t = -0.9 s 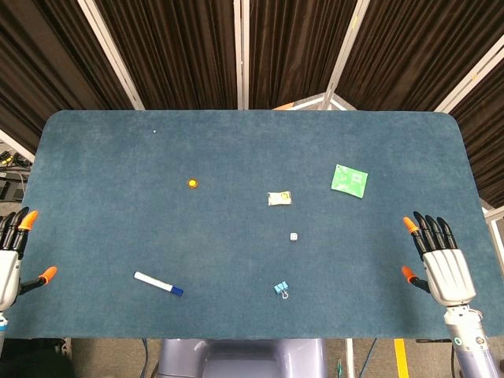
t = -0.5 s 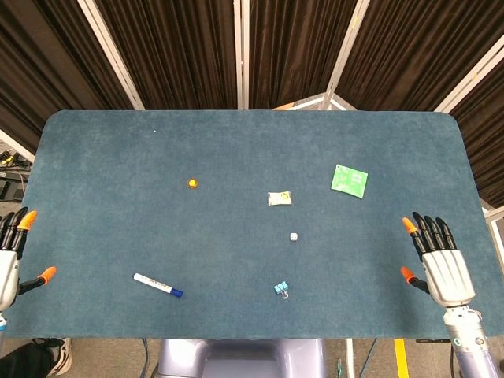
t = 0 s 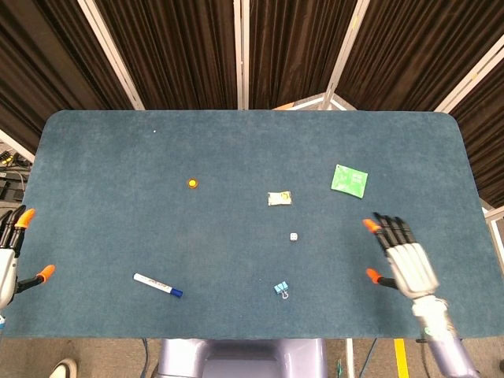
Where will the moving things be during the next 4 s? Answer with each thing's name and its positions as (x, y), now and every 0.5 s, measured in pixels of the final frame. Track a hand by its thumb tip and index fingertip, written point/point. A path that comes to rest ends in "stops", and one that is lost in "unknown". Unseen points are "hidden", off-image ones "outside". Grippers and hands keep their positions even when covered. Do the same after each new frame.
small white die: (294, 237) (294, 237) (294, 237) (294, 237) (294, 237) (293, 236) (288, 230) (304, 220) (290, 223)
right robot hand: (368, 270)/(365, 221) (317, 253)/(312, 217) (290, 249)/(287, 225) (292, 243)/(290, 227) (294, 242)/(293, 231) (294, 240)/(293, 232) (288, 234)/(288, 225) (305, 224)/(304, 215) (316, 225)/(312, 207)

